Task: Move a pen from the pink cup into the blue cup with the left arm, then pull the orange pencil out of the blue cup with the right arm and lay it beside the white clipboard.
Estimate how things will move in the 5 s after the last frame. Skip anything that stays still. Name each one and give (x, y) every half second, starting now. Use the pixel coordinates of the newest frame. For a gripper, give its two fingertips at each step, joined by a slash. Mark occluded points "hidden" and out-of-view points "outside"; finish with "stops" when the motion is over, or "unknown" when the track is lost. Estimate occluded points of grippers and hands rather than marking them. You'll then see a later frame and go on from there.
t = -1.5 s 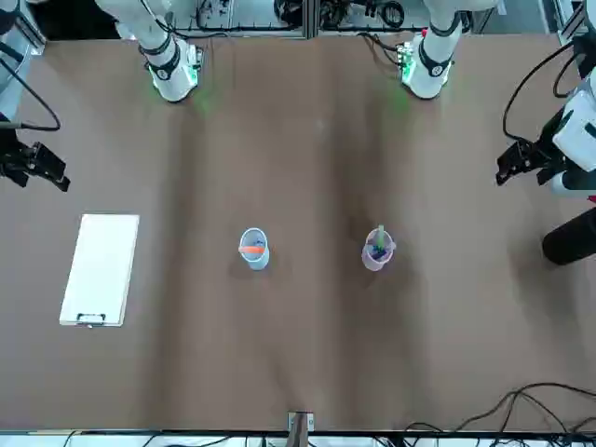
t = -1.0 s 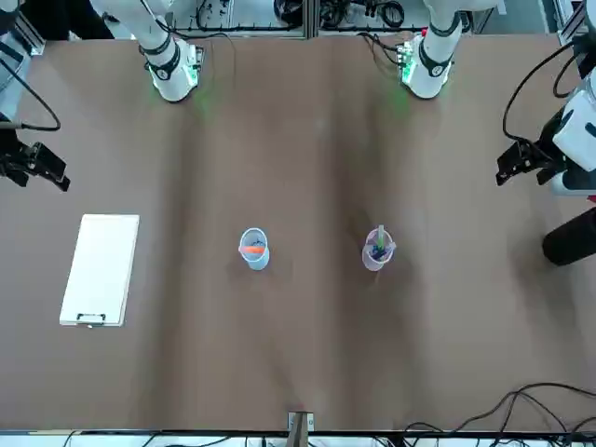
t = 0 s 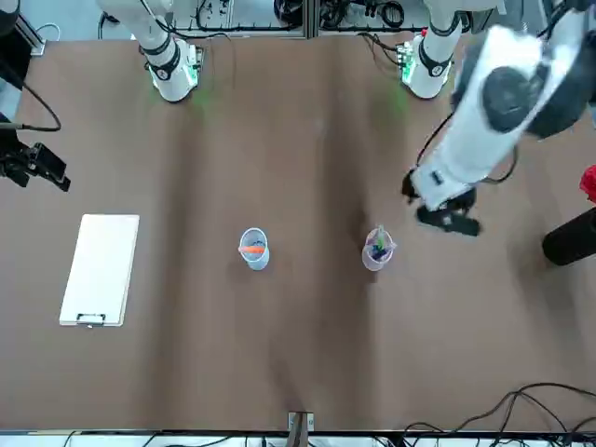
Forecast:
blue pen: (373, 250) hidden hidden hidden hidden hidden hidden hidden hidden (341, 216) (311, 212)
right gripper: (410, 203)/(403, 191) (397, 224)/(390, 211) (384, 244)/(377, 231) (374, 260)/(367, 248) (374, 258)/(366, 247) (374, 256)/(366, 246) (372, 253)/(367, 247) (371, 250)/(367, 247) (364, 240)/(362, 238) (346, 222)/(350, 222) (309, 212)/(315, 214)

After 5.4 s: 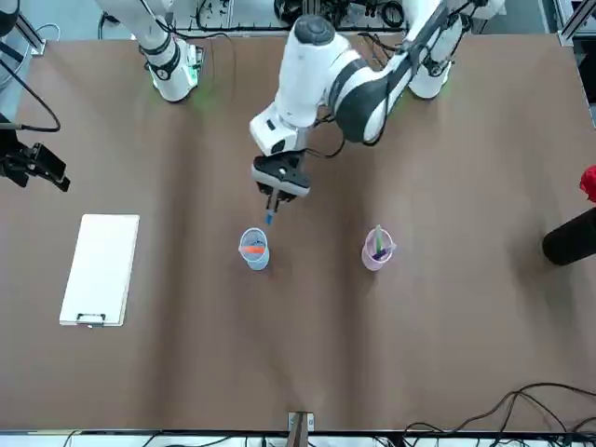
blue pen: (272, 208) (262, 225) (260, 234) (259, 239) (258, 249) stops
left gripper: (65, 192)/(70, 182) (66, 192)/(71, 182) (66, 192)/(71, 182) (67, 192)/(72, 182) (67, 192)/(72, 181) (81, 198)/(86, 188) (148, 233)/(151, 223) (214, 263)/(216, 253) (239, 262)/(240, 251) (244, 258)/(245, 247) (246, 256)/(247, 245)
right gripper: (268, 209)/(276, 210) (258, 224)/(266, 226) (256, 231)/(264, 232) (255, 231)/(266, 234) (250, 229)/(279, 235) (287, 238)/(317, 241) (383, 239)/(396, 234) (475, 230)/(472, 219) (511, 193)/(508, 184) (508, 172)/(505, 162) (508, 171)/(505, 160)

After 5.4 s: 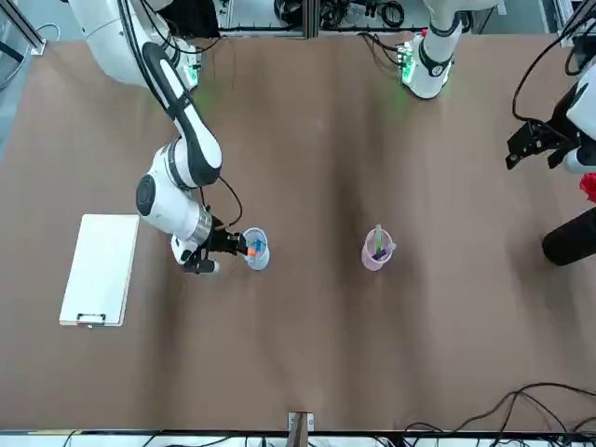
orange pencil: (250, 251) (250, 251) (250, 251) (250, 251) (250, 250) (251, 247) (252, 244) (240, 242) (207, 234) (152, 228) (144, 241)
left gripper: (248, 255)/(248, 244) (249, 254)/(249, 244) (249, 253)/(249, 247) (250, 252)/(250, 248) (249, 251)/(249, 247) (248, 248)/(248, 243) (247, 245)/(248, 240) (233, 243)/(234, 238) (202, 235)/(202, 231) (148, 231)/(148, 226) (142, 245)/(140, 241)

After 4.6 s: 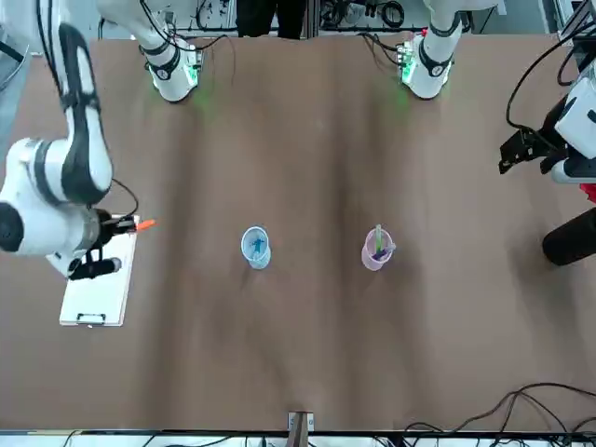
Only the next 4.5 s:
orange pencil: (140, 227) (146, 245) (150, 258) (155, 268) (152, 277) stops
left gripper: (137, 230)/(136, 225) (143, 249)/(141, 245) (148, 267)/(145, 263) (154, 283)/(150, 280) (153, 293)/(149, 291) (152, 296)/(148, 293) (155, 301)/(146, 297) (101, 274)/(101, 265) (78, 229)/(81, 219) (70, 206)/(74, 195)

